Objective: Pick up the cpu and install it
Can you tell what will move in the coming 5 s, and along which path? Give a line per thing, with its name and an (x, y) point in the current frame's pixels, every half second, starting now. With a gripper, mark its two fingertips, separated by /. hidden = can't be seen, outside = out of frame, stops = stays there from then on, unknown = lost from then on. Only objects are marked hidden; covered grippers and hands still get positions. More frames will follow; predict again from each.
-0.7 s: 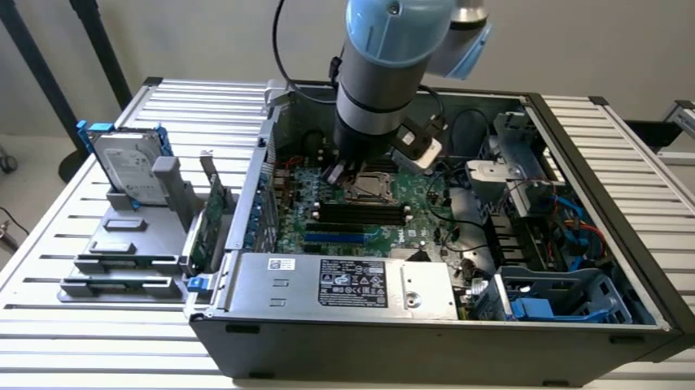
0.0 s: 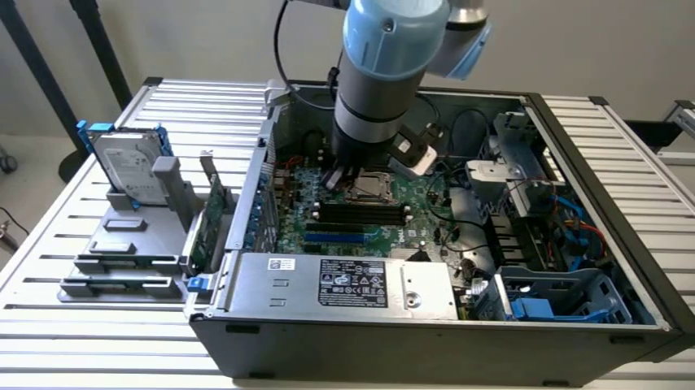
gripper: (349, 184)/(349, 184) (346, 186)/(346, 185) (343, 189)/(344, 189) (342, 192)/(342, 192) (341, 194)/(341, 194) (339, 195)/(339, 195) stops

